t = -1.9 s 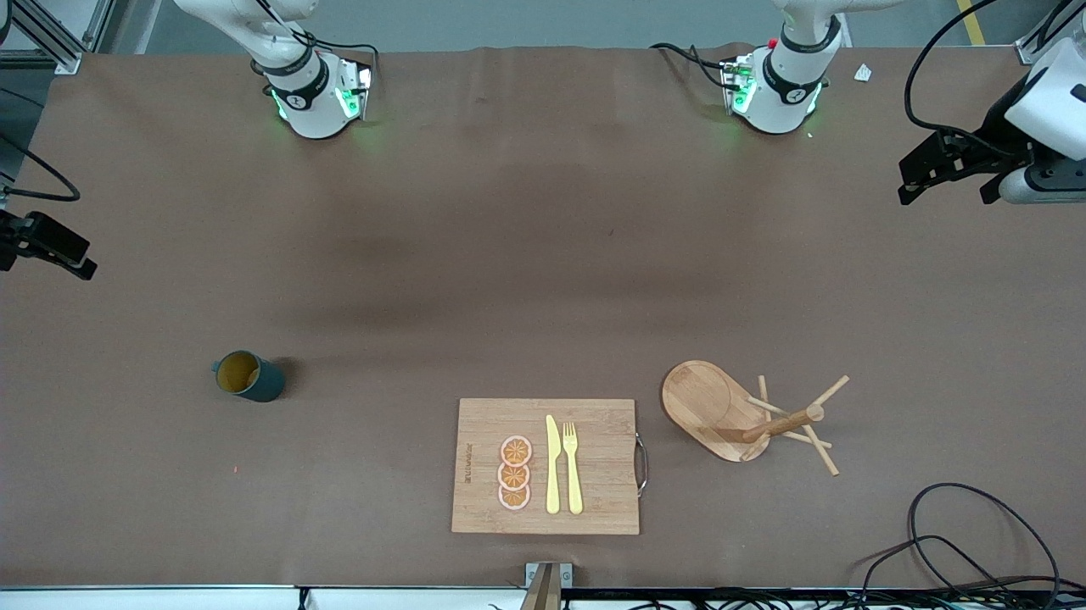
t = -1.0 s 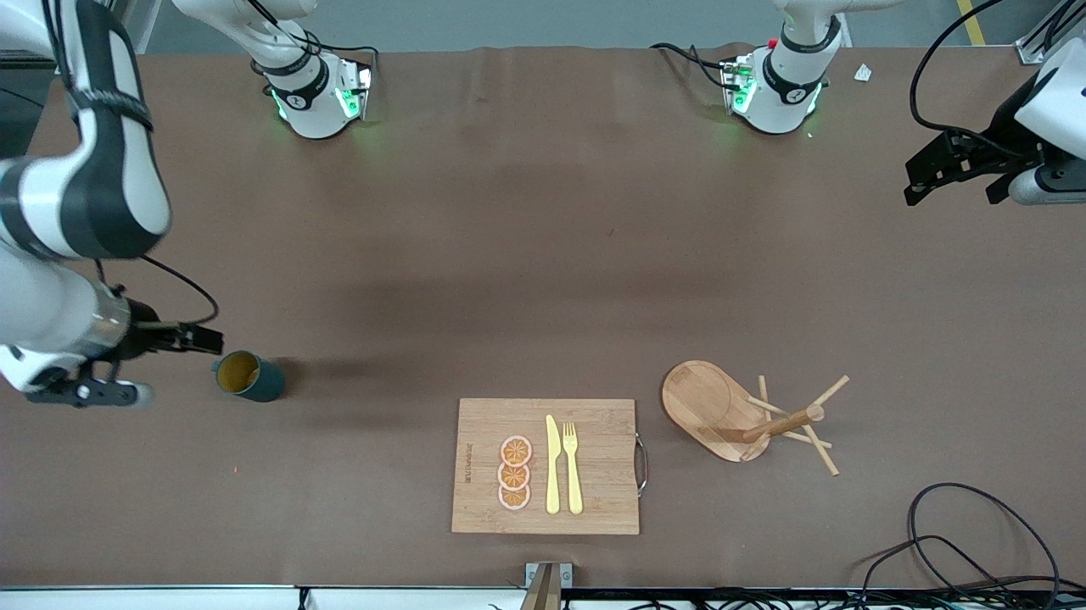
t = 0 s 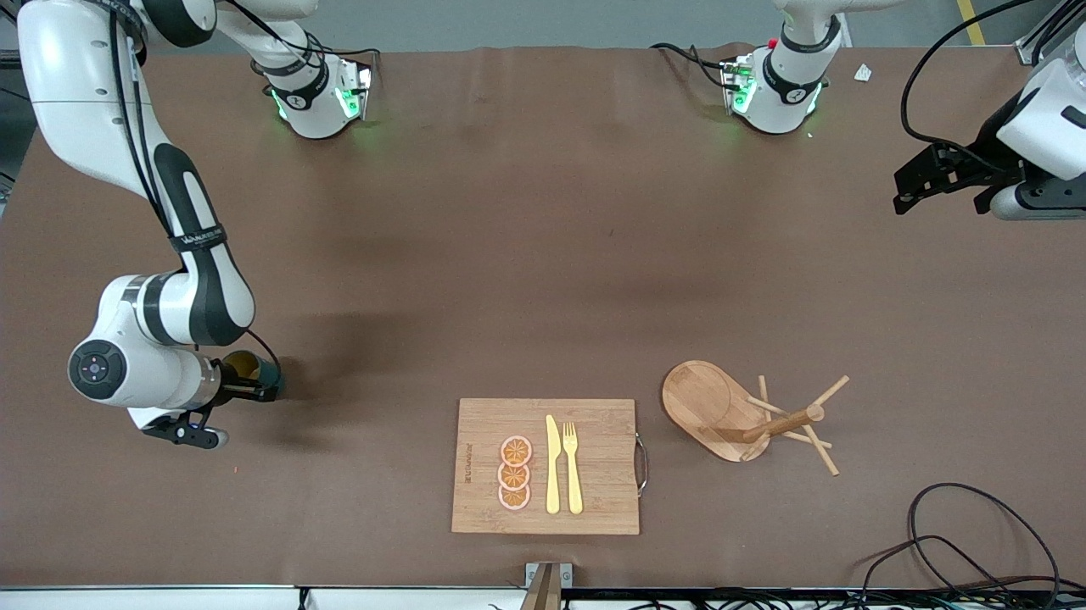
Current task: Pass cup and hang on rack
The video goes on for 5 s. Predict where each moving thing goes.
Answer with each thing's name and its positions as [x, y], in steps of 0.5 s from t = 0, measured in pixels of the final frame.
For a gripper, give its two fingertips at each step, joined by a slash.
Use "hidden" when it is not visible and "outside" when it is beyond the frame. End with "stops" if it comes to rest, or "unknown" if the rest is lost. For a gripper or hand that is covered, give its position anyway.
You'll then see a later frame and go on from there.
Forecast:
dark teal cup: [248, 376] [324, 371] [401, 366] [527, 351] [572, 345] stops
robot's left gripper: [899, 209]/[973, 208] [902, 209]/[976, 209] [903, 209]/[977, 209] [904, 209]/[978, 209] [908, 213]/[982, 212] [882, 212]/[955, 211] [713, 246]/[779, 233] [605, 273]/[661, 254] [544, 296]/[589, 274] [533, 306]/[573, 286] [543, 313]/[573, 301]
robot's right gripper: [239, 383]/[270, 390] [252, 389]/[254, 390] [335, 392]/[337, 393] [539, 353]/[541, 354] [574, 348]/[579, 354] [490, 370]/[525, 397] [243, 405]/[291, 429] [83, 364]/[141, 377] [30, 294]/[96, 302] [5, 282]/[77, 290] [7, 280]/[80, 288]

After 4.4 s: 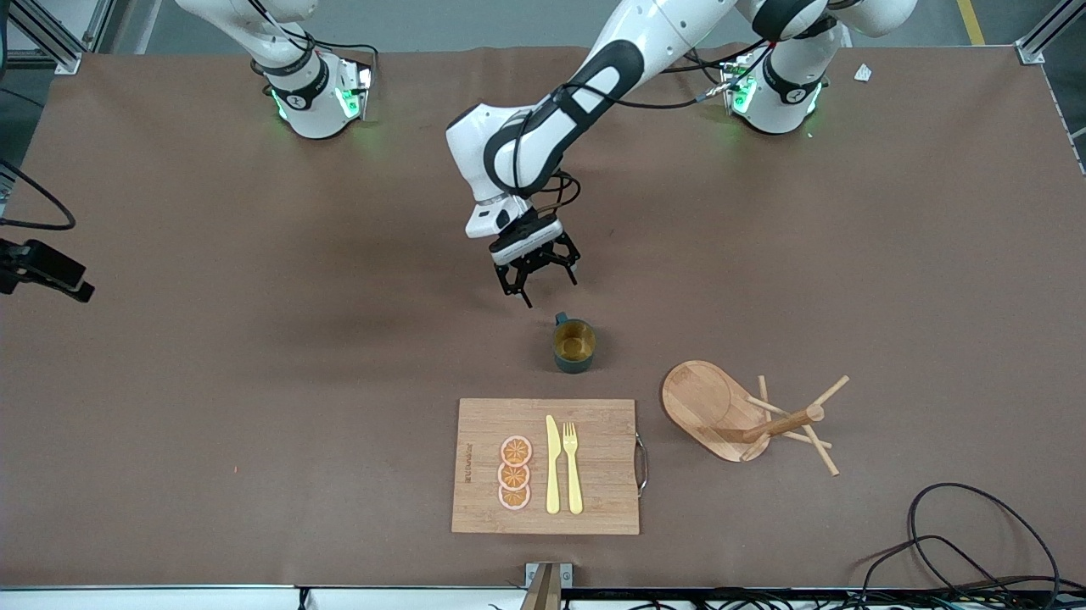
dark teal cup: [574, 344] [574, 344] [574, 344] [574, 344] [564, 347] [563, 347] [562, 347] [591, 355] [662, 374] [702, 380] [732, 393]
robot's left gripper: [531, 304]/[572, 283] [543, 312]/[573, 299] [547, 325]/[574, 315] [555, 332]/[570, 327] [547, 333]/[557, 330] [508, 322]/[518, 318] [513, 319]/[522, 312] [571, 340]/[577, 329] [650, 362]/[655, 351] [698, 376]/[700, 363] [734, 391]/[735, 378]

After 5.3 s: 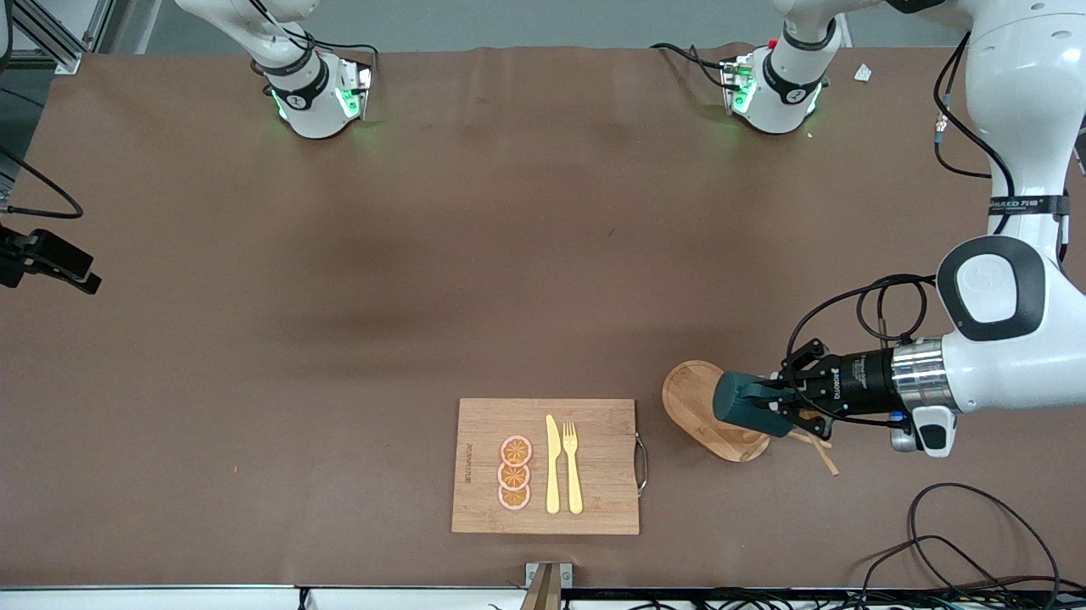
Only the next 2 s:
robot's left gripper: [754, 402]/[754, 389] [761, 427]/[760, 397] [769, 430]/[768, 369] [783, 358]/[812, 312] [857, 309]/[920, 291]

